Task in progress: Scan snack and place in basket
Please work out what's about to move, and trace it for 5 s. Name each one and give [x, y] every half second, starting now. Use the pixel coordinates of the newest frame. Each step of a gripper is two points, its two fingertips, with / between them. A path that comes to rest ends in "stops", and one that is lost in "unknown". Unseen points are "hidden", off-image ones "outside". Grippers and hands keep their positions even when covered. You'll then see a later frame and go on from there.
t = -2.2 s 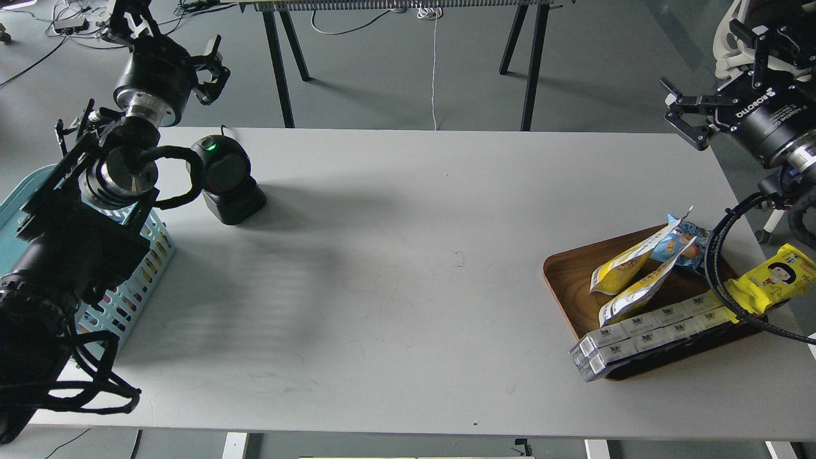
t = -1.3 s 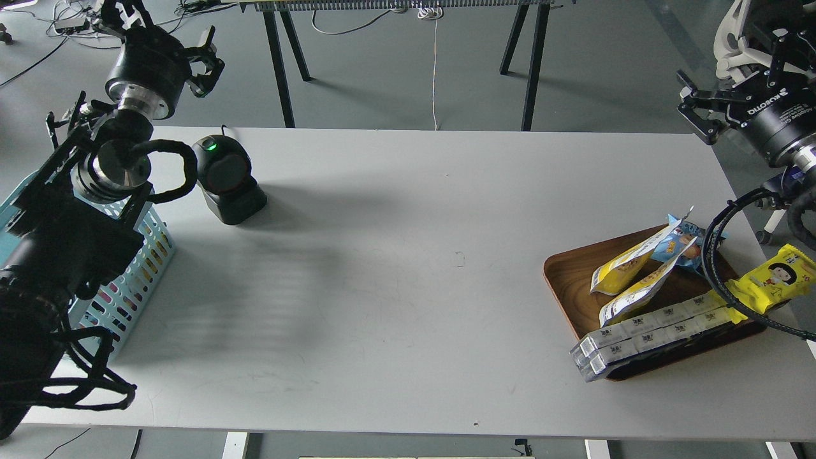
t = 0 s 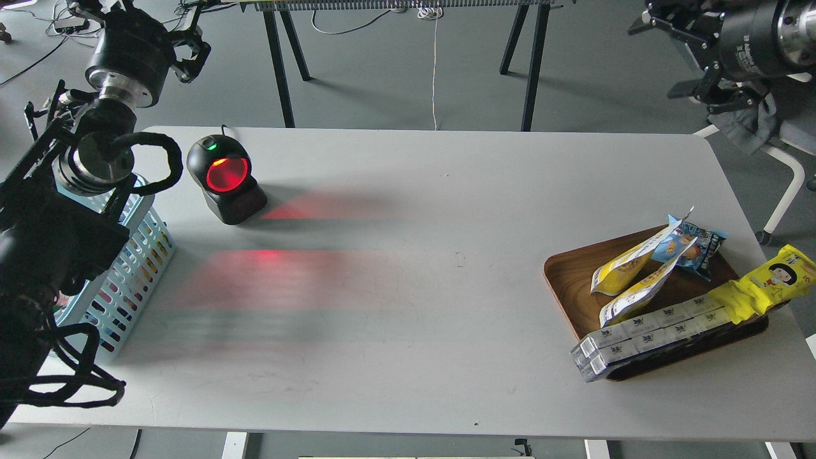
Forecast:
yellow and white snack pouch: [632, 260] [632, 260] [631, 261] [628, 261] [628, 262] [630, 263] [629, 266] [629, 257] [618, 192] [550, 151] [442, 175]
robot's right gripper: [638, 37]/[670, 95] [627, 178]/[678, 212] [632, 203]/[675, 233] [631, 211]/[665, 235] [628, 207]/[662, 232] [632, 226]/[661, 248] [643, 242]/[652, 249] [648, 243]/[648, 243] [648, 166]/[648, 166] [574, 87]/[574, 87] [461, 137]/[461, 137]

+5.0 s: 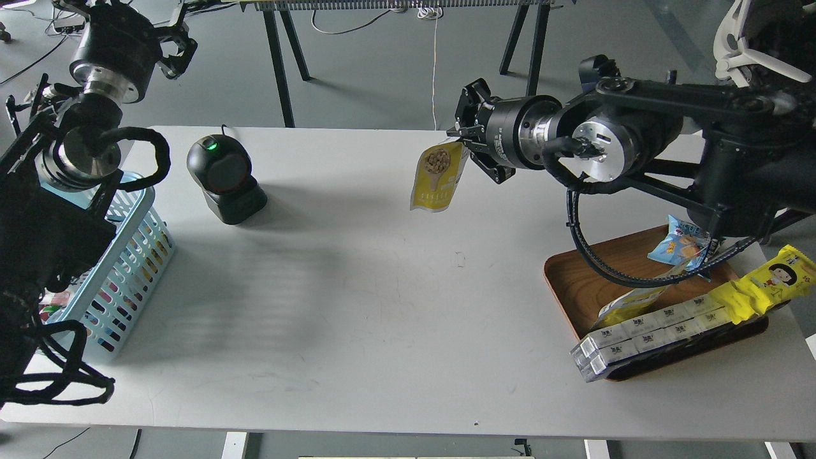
yellow and white snack pouch: [439, 176] [381, 213] [351, 232] [355, 226] stops
robot's left gripper: outside/[195, 21] outside/[194, 18] outside/[193, 18] outside/[191, 19] outside/[142, 1] outside [120, 13]/[82, 39] [308, 178]/[267, 128] [362, 192]/[321, 148] [371, 215]/[330, 176] [351, 211]/[328, 188]
robot's right gripper: [458, 140]/[458, 140] [371, 206]/[371, 206] [363, 208]/[365, 211] [357, 186]/[377, 220] [406, 81]/[424, 139] outside/[545, 16] [722, 10]/[653, 50] [731, 41]/[664, 76] [727, 47]/[661, 83] stops

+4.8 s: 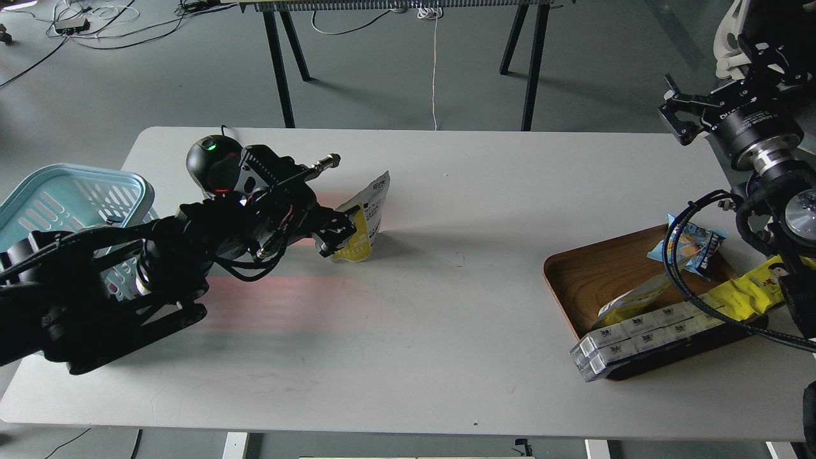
yellow and white snack pouch: [356, 223] [356, 223] [365, 223] [361, 189] [342, 188] [329, 190] [329, 171] [313, 179] [305, 202] [286, 200] [255, 185]
robot's left gripper: [349, 206]/[321, 179] [341, 213]/[341, 213] [346, 215]/[346, 215] [338, 179]/[338, 178] [316, 177]/[316, 176] [303, 180]/[303, 179] [305, 159]/[304, 159] [293, 167]/[292, 167] [285, 194]/[284, 194] [266, 195]/[266, 195] [235, 182]/[235, 181]

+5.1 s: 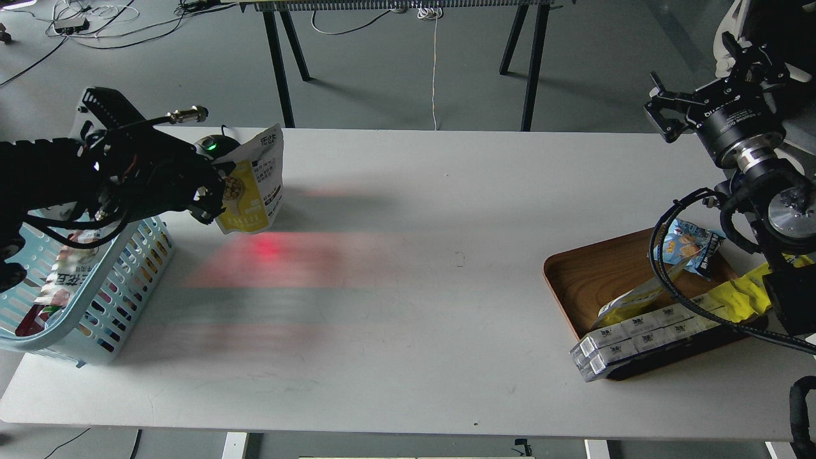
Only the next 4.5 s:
yellow and white snack pouch: [250, 182] [143, 131] [18, 200] [7, 253] [16, 265] [26, 276] stops
robot's left gripper: [226, 171]/[225, 170] [111, 90]/[109, 89] outside outside outside [6, 250]/outside outside [88, 1]/outside outside [156, 3]/[207, 58]
robot's right gripper: [714, 48]/[649, 82] [713, 48]/[647, 82] [705, 47]/[640, 81] [698, 47]/[634, 81] [696, 47]/[632, 81] [696, 46]/[632, 80] [696, 46]/[632, 80] [687, 19]/[622, 58] [668, 29]/[607, 72] [687, 68]/[628, 111]

